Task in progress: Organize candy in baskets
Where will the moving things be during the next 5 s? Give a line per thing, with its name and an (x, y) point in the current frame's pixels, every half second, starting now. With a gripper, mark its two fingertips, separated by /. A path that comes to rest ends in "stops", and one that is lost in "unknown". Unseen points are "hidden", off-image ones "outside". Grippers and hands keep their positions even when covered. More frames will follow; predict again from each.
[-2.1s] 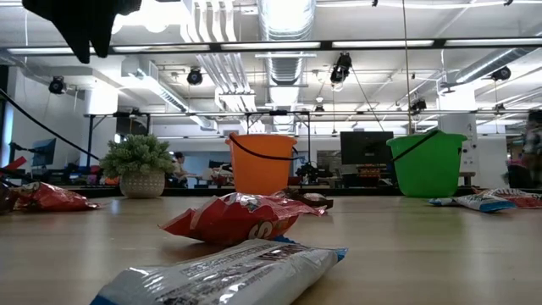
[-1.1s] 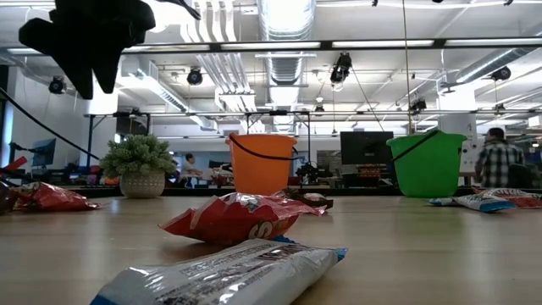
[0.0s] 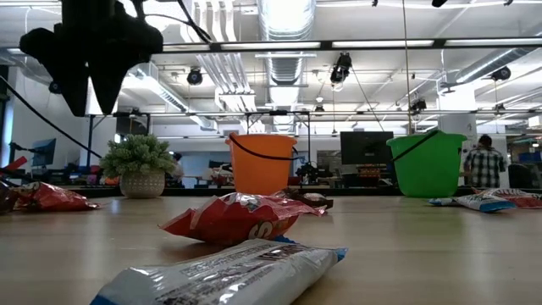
red candy packet: (51, 197) (51, 197) (51, 197) (51, 197) (51, 197) (51, 197) (51, 198) (51, 199) (55, 196) (115, 130) (160, 83)
robot's left gripper: (82, 117)/(107, 115) (55, 130)/(78, 139) (33, 131)/(56, 138) (24, 166)/(50, 168) (28, 176)/(56, 179) (34, 180)/(62, 183) (28, 190)/(57, 193) (31, 194)/(50, 196) (50, 189)/(51, 189) (100, 135)/(100, 135) (175, 57)/(175, 57)
robot's right gripper: outside/(434, 6) outside/(434, 5) outside/(435, 5) outside/(435, 5) outside/(436, 5) outside/(436, 4) outside/(436, 4) outside/(435, 4) outside/(435, 4) outside/(436, 4) outside

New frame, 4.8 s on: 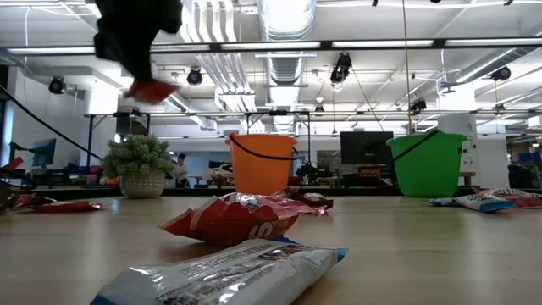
red candy packet: (152, 91) (173, 72) (195, 54) (211, 43) (217, 50) (220, 61) (224, 54) (230, 33) (238, 36) (248, 38) (258, 40)
robot's left gripper: (151, 86)/(151, 86) (188, 36)/(188, 36) (195, 43)/(195, 43) (209, 44)/(209, 44) (217, 46)/(217, 46) (218, 65)/(218, 65) (222, 56)/(222, 56) (229, 33)/(229, 33) (234, 38)/(234, 38) (247, 60)/(247, 60) (254, 46)/(254, 46)
robot's right gripper: outside/(431, 1) outside outside/(396, 8) (384, 26)/(397, 27) (395, 43)/(407, 41) (392, 50)/(405, 47) (371, 57)/(385, 55) (384, 62)/(398, 59) (401, 66)/(415, 62) (391, 70)/(405, 68) (363, 66)/(375, 67)

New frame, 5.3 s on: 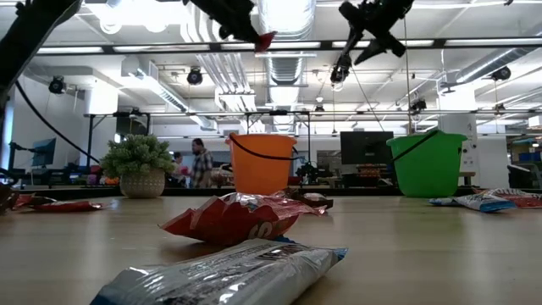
red candy packet: (264, 42) (275, 29) (286, 16) (293, 13) (297, 16) (301, 18) (306, 17) (309, 16) (310, 15) (311, 12) (317, 11)
robot's left gripper: (264, 40)/(264, 40) (280, 26)/(280, 26) (286, 15)/(286, 15) (289, 11)/(289, 11) (290, 15)/(290, 15) (294, 15)/(294, 15) (305, 15)/(305, 15) stops
robot's right gripper: (343, 58)/(353, 65) (341, 32)/(348, 45) (350, 31)/(356, 45) (333, 9)/(339, 28) (315, 2)/(321, 21) outside/(317, 16) outside/(316, 15) (302, 13)/(309, 30) (304, 10)/(310, 24) (307, 16)/(307, 17) (312, 11)/(312, 11)

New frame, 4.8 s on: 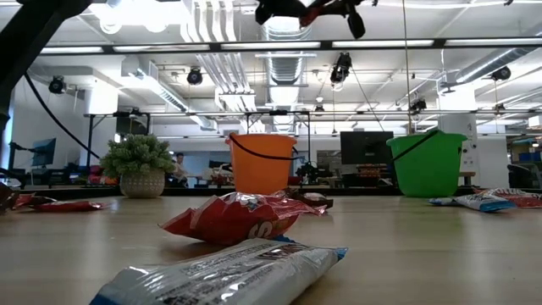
red candy packet: (313, 12) (323, 8) (354, 31) (385, 52) (411, 69) (418, 86) (424, 103) (420, 110) hidden hidden hidden
robot's left gripper: (307, 14)/(307, 14) (298, 26)/(302, 22) (280, 47)/(282, 44) (263, 54)/(264, 51) (246, 59)/(245, 55) (235, 62)/(235, 58) (235, 60)/(234, 55) (234, 57)/(233, 52) (234, 57)/(233, 52) (232, 54)/(232, 49) (196, 39)/(197, 33)
robot's right gripper: (309, 14)/(309, 15) (321, 8)/(321, 8) (352, 27)/(352, 27) (389, 53)/(390, 53) (408, 70)/(408, 70) (418, 91)/(419, 91) (416, 101)/(416, 101) (412, 108)/(413, 108) (414, 107)/(422, 106) (405, 107)/(413, 108) (386, 100)/(394, 104)

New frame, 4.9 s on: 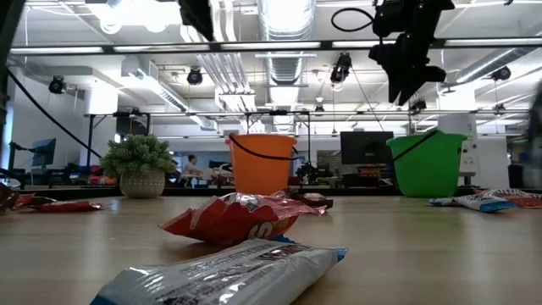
robot's left gripper: (209, 40)/(210, 33) (146, 51)/(147, 43) (94, 69)/(91, 60) (47, 85)/(34, 75) (36, 99)/(16, 89) (19, 118)/outside (23, 124)/(2, 115) (7, 134)/outside outside (14, 149)/outside (16, 165)/outside
robot's right gripper: (392, 103)/(400, 105) (375, 95)/(383, 99) (362, 77)/(368, 85) (357, 52)/(363, 63) (349, 31)/(356, 45) outside/(349, 6) outside stops

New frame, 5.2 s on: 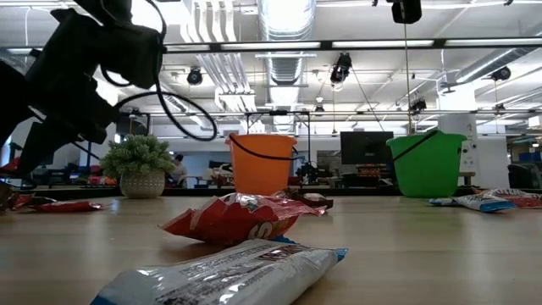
brown wrapped candy bar: (3, 199) (3, 199) (4, 199) (5, 198) (7, 176) (34, 97) (128, 30) (200, 3) (231, 8) hidden hidden
robot's left gripper: (14, 174)/outside outside outside outside outside (45, 91)/(45, 91) (138, 20)/(137, 19) outside outside outside outside
robot's right gripper: outside outside outside outside outside outside outside (367, 10)/(372, 25) outside/(338, 15) outside/(316, 9) outside

